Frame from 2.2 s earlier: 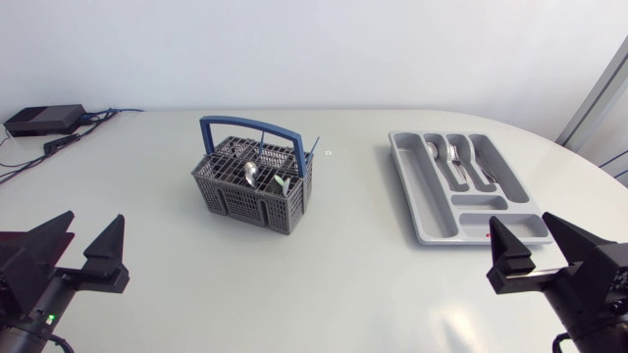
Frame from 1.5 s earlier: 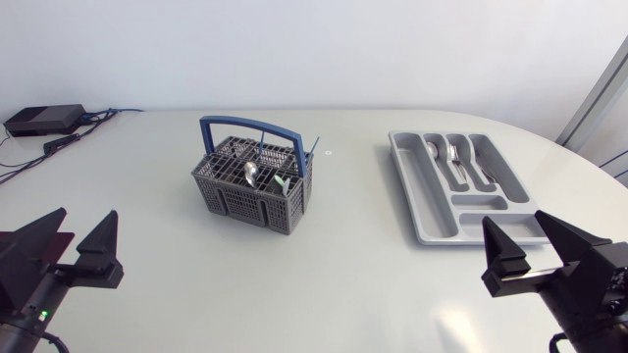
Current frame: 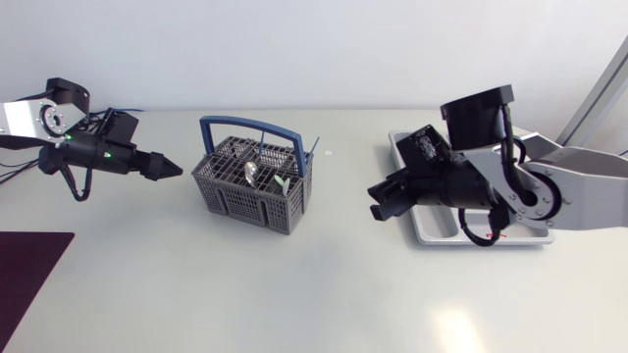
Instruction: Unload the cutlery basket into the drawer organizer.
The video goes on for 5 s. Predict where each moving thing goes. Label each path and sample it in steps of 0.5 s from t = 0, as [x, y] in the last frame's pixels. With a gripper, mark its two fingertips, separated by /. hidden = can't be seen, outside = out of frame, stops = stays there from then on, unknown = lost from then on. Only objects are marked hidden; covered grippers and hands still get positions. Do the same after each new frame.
gray cutlery basket with blue handle: [255, 180] [260, 180] [280, 181] [281, 188] stops
round metal teaspoon: [255, 183] [261, 183] [292, 182] [294, 189] [293, 193] stops
oval metal teaspoon: [254, 188] [261, 188] [287, 185] [290, 191] [289, 195] [289, 196] [289, 196] hidden hidden hidden hidden
light green plastic spoon: [282, 192] [287, 192] [319, 190] [323, 197] stops
robot's left gripper: [167, 172]/[187, 178] [195, 176]/[208, 181] [218, 186]/[229, 194] [219, 191]/[230, 200] [207, 192]/[222, 205] [171, 146]/[191, 185] [259, 176]/[252, 234] [293, 182]/[278, 227] [300, 189]/[292, 208] [300, 193]/[294, 205] [299, 197]/[296, 203]
robot's right gripper: [368, 194]/[388, 182] [325, 183]/[327, 181] [334, 187]/[335, 186] [337, 198]/[338, 198] [340, 204]/[354, 196] [354, 209]/[387, 185] [356, 231]/[387, 200] [349, 239]/[378, 204] [344, 242]/[373, 204] [346, 246]/[374, 208] [349, 253]/[376, 215]

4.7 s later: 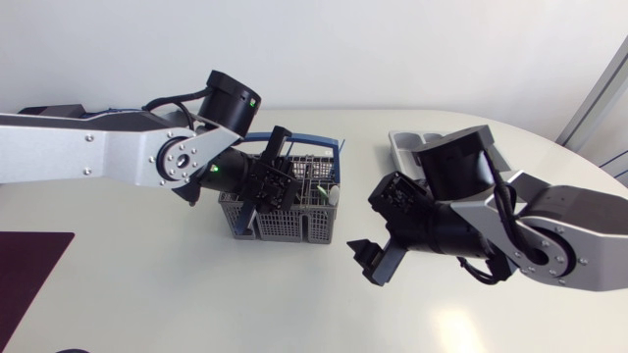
round metal teaspoon: [292, 194] [292, 194] [292, 194] [292, 194] hidden hidden hidden hidden hidden [292, 172] [317, 172]
robot's left gripper: [299, 195]/[295, 204] [298, 194]/[296, 200] [293, 185]/[290, 191] [294, 193]/[281, 218] [299, 195]/[289, 213] [298, 199]/[296, 202] [298, 194]/[296, 196] [297, 188]/[296, 191] [290, 173]/[289, 176] [280, 152]/[280, 156] [294, 130]/[295, 133]
robot's right gripper: [347, 248]/[375, 210] [349, 250]/[377, 212] [346, 251]/[374, 211] [347, 254]/[376, 213] [349, 252]/[377, 213] [350, 250]/[379, 211] [352, 252]/[380, 213] [352, 255]/[381, 216] [348, 254]/[377, 212] [339, 239]/[372, 197] [337, 204]/[377, 163]

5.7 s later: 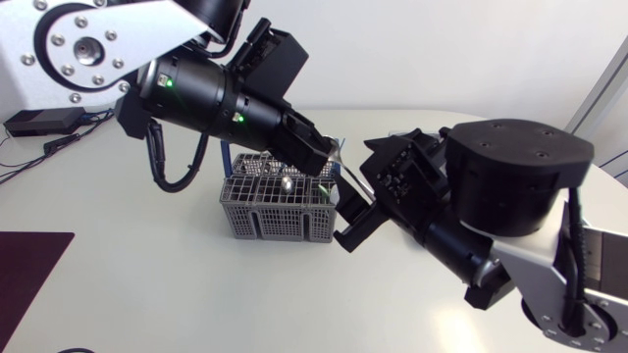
round metal teaspoon: [351, 173] [351, 173] [351, 175] [351, 175] [351, 176] [347, 187] [378, 205] [424, 212] [464, 215] [488, 221] [490, 232]
robot's left gripper: [327, 159]/[329, 161] [327, 159]/[329, 161] [327, 160]/[329, 161] [330, 161]/[332, 163] [330, 163]/[332, 165] [319, 149]/[345, 166] [262, 81]/[297, 101] [258, 149]/[285, 175] [264, 187]/[291, 210] stops
robot's right gripper: [334, 174]/[366, 144] [338, 175]/[356, 158] [336, 172]/[349, 160] [341, 174]/[348, 167] [344, 170]/[345, 169] [337, 183]/[337, 182] [368, 202]/[368, 202] [425, 218]/[425, 218] [464, 219]/[464, 219] [485, 227]/[485, 227] [487, 231]/[487, 223]

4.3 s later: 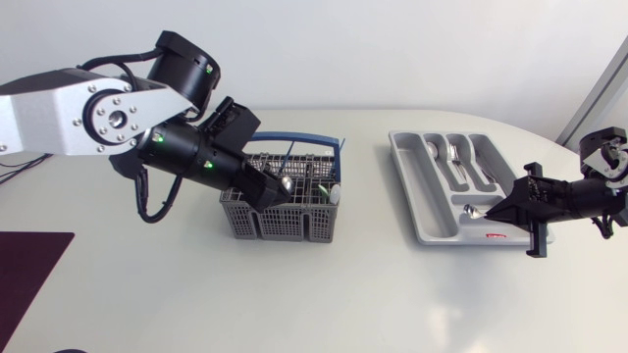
gray cutlery basket with blue handle: [281, 191] [281, 191] [281, 191] [281, 191] [281, 191] [281, 191] [279, 190] [275, 190] [268, 189] stops
round metal teaspoon: [488, 217] [490, 228] [491, 234] [491, 234] [491, 234] [491, 234] [491, 234] [491, 234] [491, 234] [491, 234] hidden
oval metal teaspoon: [289, 196] [289, 196] [289, 196] [289, 196] hidden hidden hidden hidden [276, 172] [277, 158] [306, 204]
light green plastic spoon: [323, 200] [323, 200] [323, 200] [323, 200] [323, 200] [323, 200] [322, 200] [317, 200] [309, 199] stops
robot's left gripper: [264, 189]/[292, 209] [264, 189]/[293, 208] [262, 188]/[292, 204] [274, 185]/[296, 197] [282, 190]/[298, 199] [288, 190]/[294, 193] [293, 191]/[295, 192] [287, 189]/[289, 190] [276, 165]/[279, 166] [275, 146]/[277, 148] [301, 202]/[301, 204]
robot's right gripper: [483, 219]/[483, 219] [488, 224]/[488, 222] [490, 237]/[491, 217] [456, 232]/[469, 188] [424, 250]/[441, 199] [421, 260]/[438, 207] [422, 269]/[439, 216] [420, 271]/[436, 217] [411, 275]/[427, 219] [399, 263]/[416, 207] [378, 254]/[392, 197]

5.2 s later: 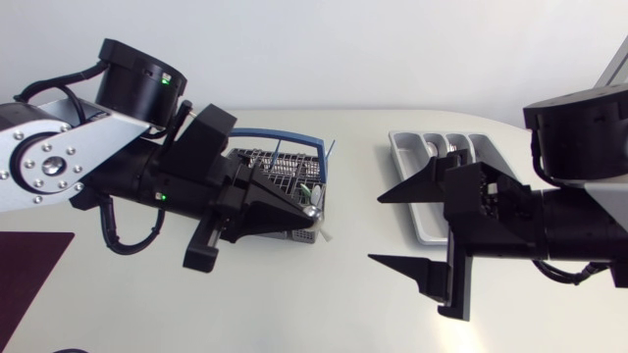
oval metal teaspoon: [318, 223] [339, 248] [339, 246] [341, 249] [349, 249] [381, 239] [447, 223] [486, 222] [493, 228] [494, 231] [496, 233]
robot's left gripper: [313, 234]/[313, 237] [331, 261]/[330, 264] [333, 258]/[332, 261] [335, 258]/[334, 261] [336, 256]/[332, 271] [332, 202]/[332, 250] [307, 175]/[320, 218] [282, 165]/[296, 205] [277, 162]/[289, 204] [275, 160]/[284, 203] [271, 167]/[273, 213]
robot's right gripper: [367, 262]/[377, 202] [348, 279]/[350, 237] [342, 274]/[343, 255] [339, 266]/[339, 257] [341, 265]/[341, 264] [373, 255]/[373, 255] [447, 223]/[447, 223] [492, 220]/[492, 220] [498, 229]/[498, 229] [500, 232]/[513, 200] [474, 235]/[495, 196]

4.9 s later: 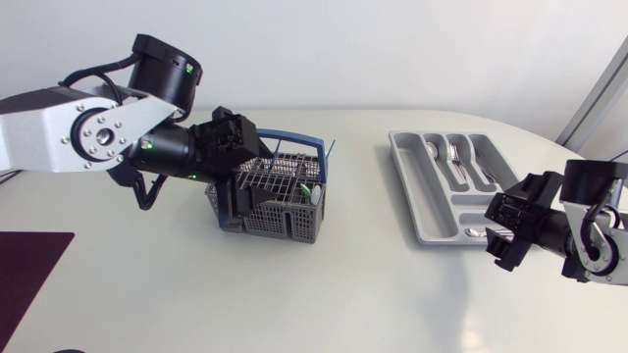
light green plastic spoon: [306, 200] [306, 200] [306, 200] [306, 200] [306, 200] [303, 198] [297, 176] [298, 148] [331, 147] [364, 151] [373, 159]
robot's left gripper: [273, 164]/[278, 208] [277, 172]/[267, 219] [302, 184]/[285, 220] [306, 188]/[296, 207] [305, 192]/[303, 196] [301, 188]/[300, 191] [297, 173]/[296, 175] [276, 117]/[276, 120] [307, 134]/[309, 136] [334, 137]/[337, 139] [343, 147]/[346, 148]
robot's right gripper: [485, 233]/[506, 195] [434, 236]/[455, 195] [406, 238]/[427, 195] [397, 238]/[417, 194] [397, 238]/[417, 194] [397, 237]/[418, 192] [397, 237]/[420, 188] [398, 229]/[427, 179] [391, 201]/[428, 154] [371, 188]/[395, 159] [361, 163]/[380, 143]

